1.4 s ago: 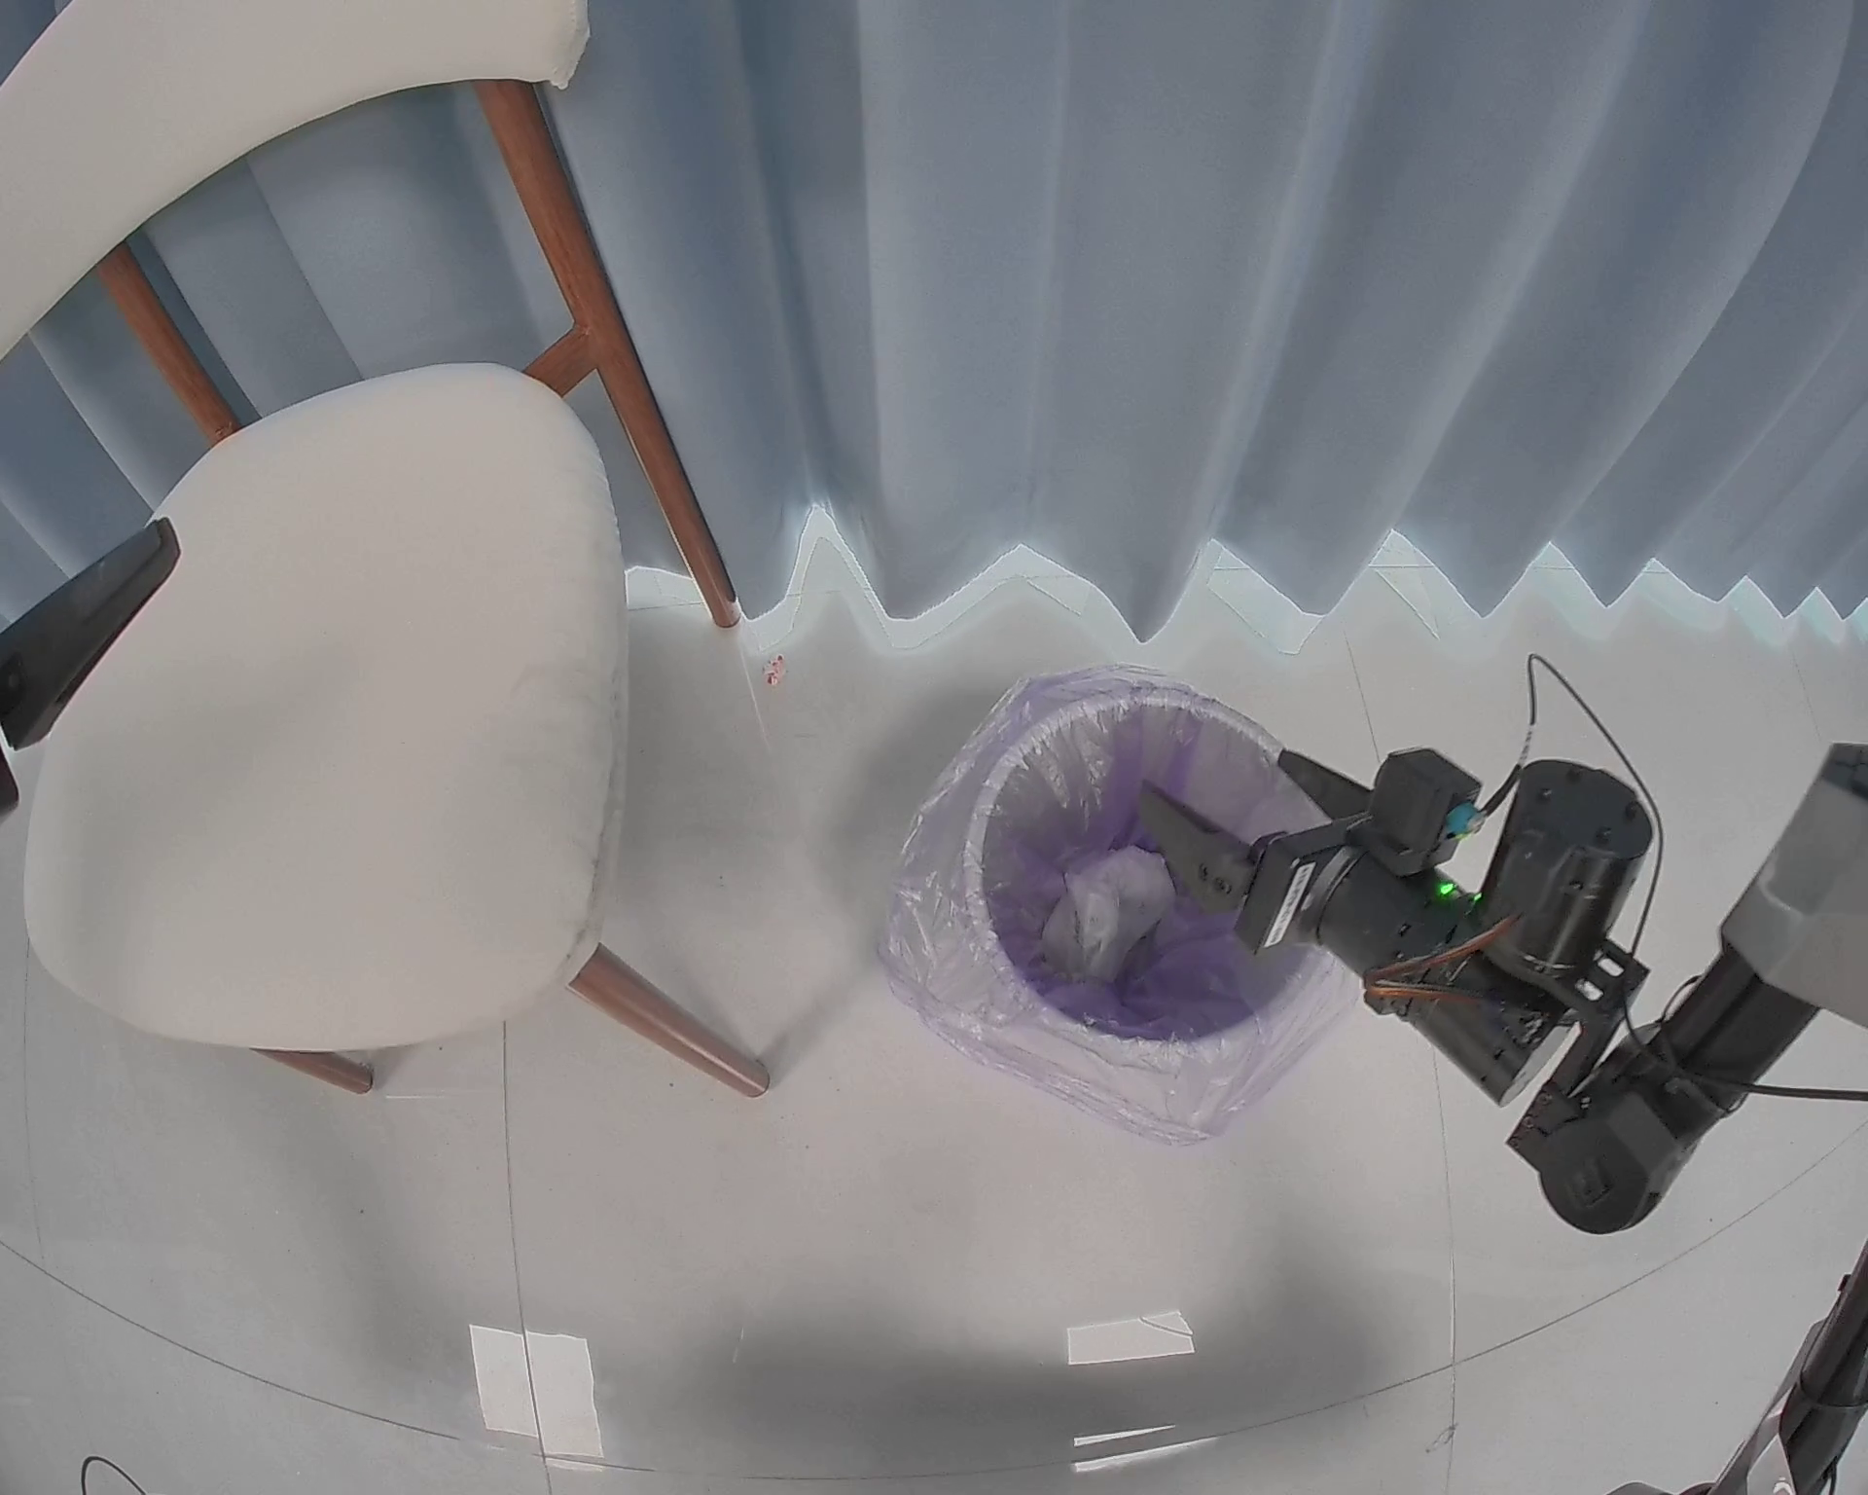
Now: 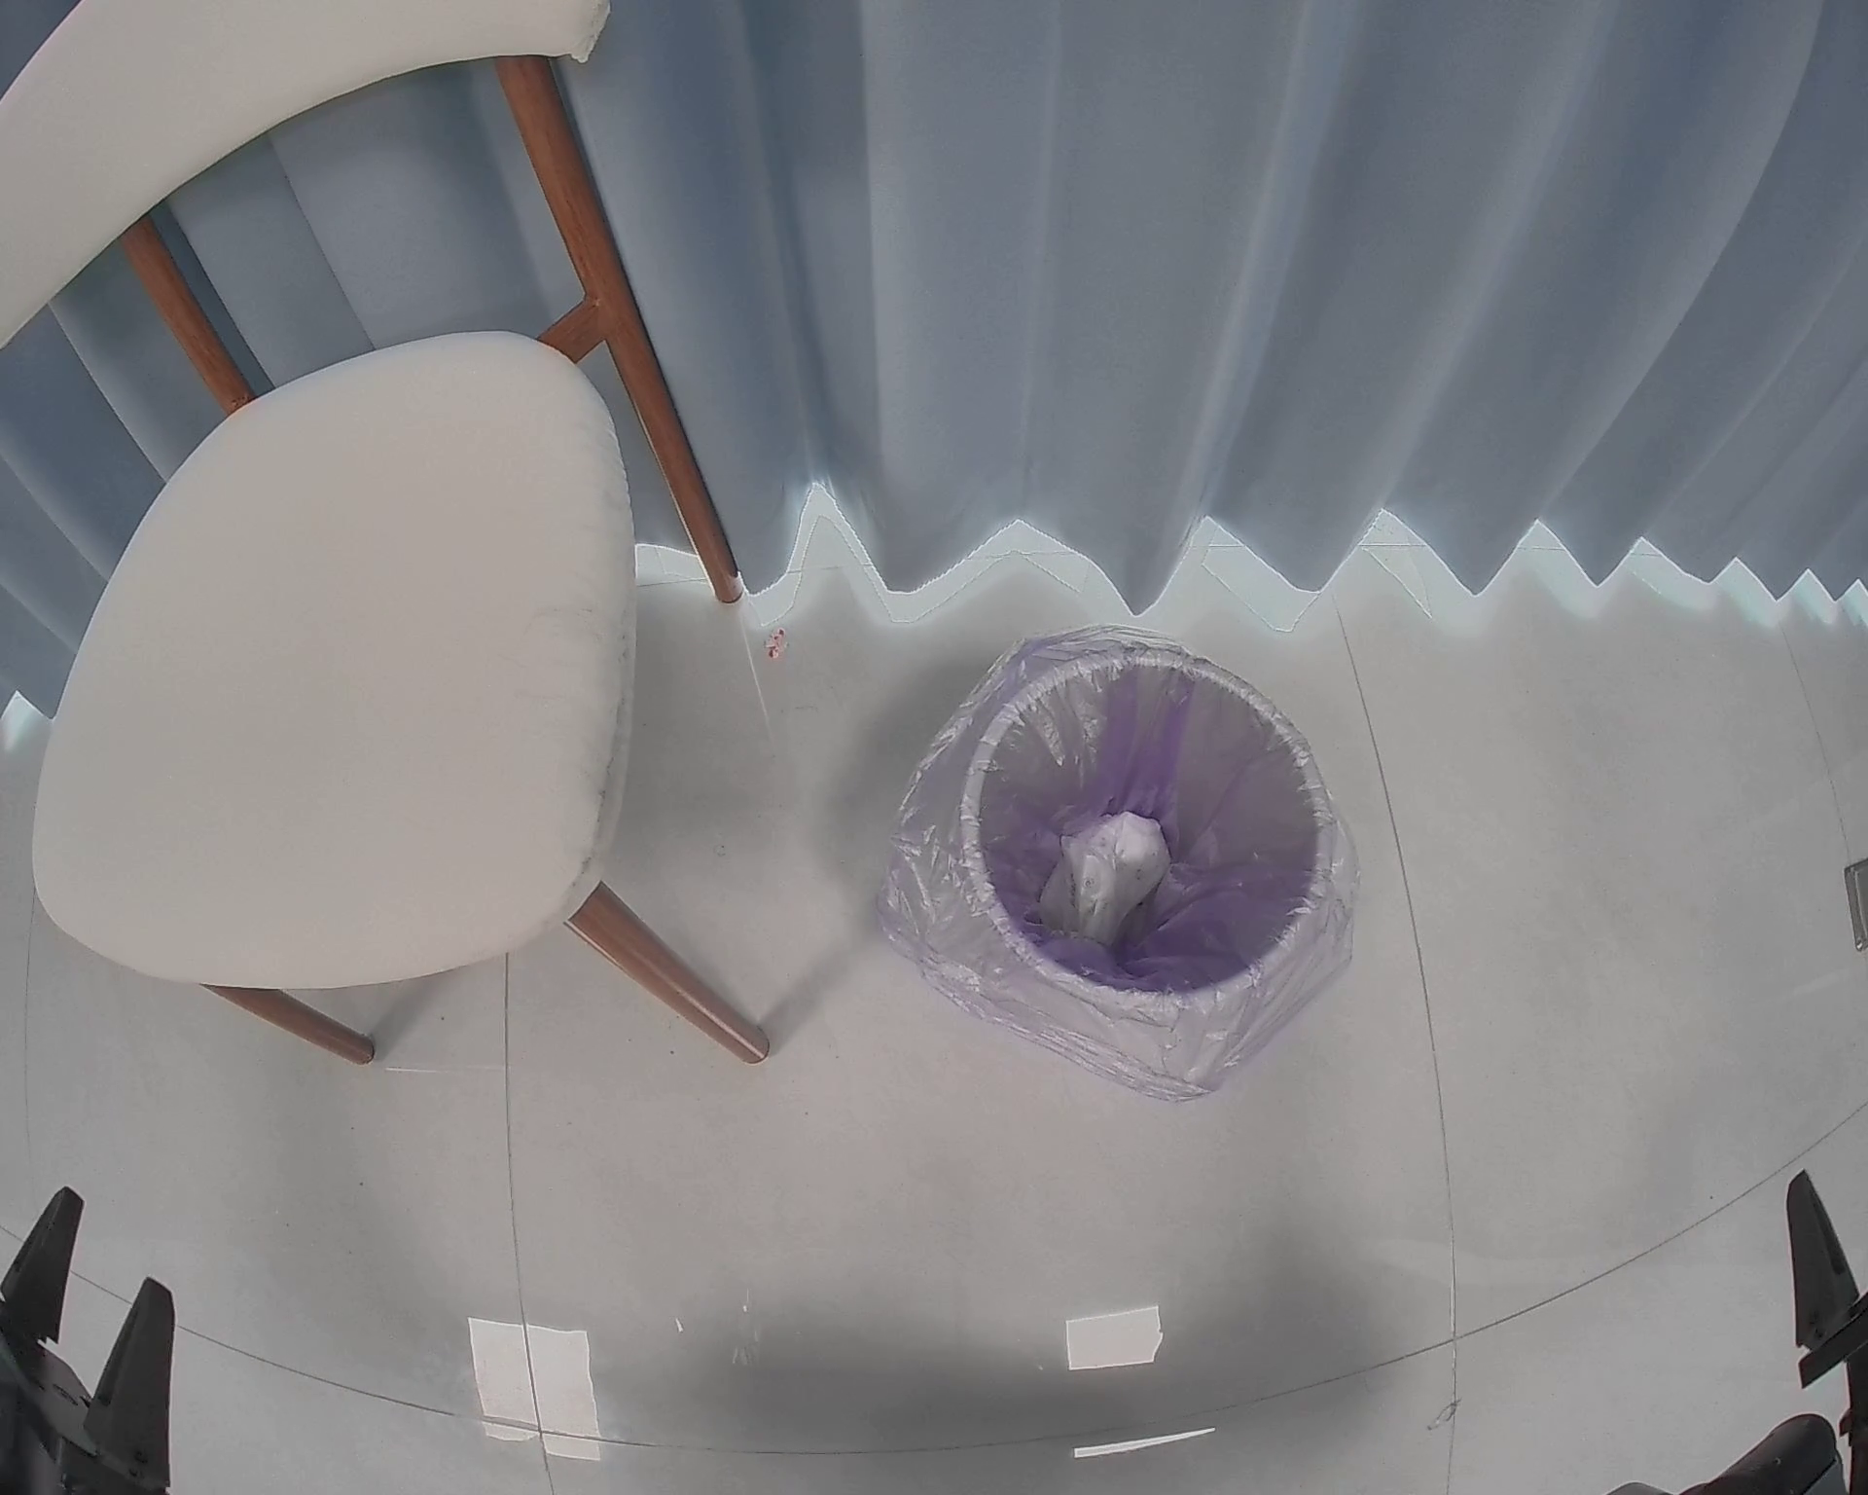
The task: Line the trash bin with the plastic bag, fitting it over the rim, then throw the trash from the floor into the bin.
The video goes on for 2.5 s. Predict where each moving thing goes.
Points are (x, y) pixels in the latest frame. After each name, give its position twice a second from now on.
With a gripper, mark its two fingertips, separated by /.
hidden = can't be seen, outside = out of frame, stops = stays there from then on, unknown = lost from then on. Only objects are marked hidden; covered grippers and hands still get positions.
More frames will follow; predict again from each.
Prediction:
robot's left gripper: (74, 1195)/(157, 1291) (85, 1257)/(216, 1322) (98, 1263)/(235, 1339) stops
robot's right gripper: (1801, 1181)/outside (1792, 1216)/outside (1800, 1211)/outside (1767, 1243)/(1864, 1189) (1768, 1229)/(1866, 1191) (1743, 1256)/(1846, 1188)

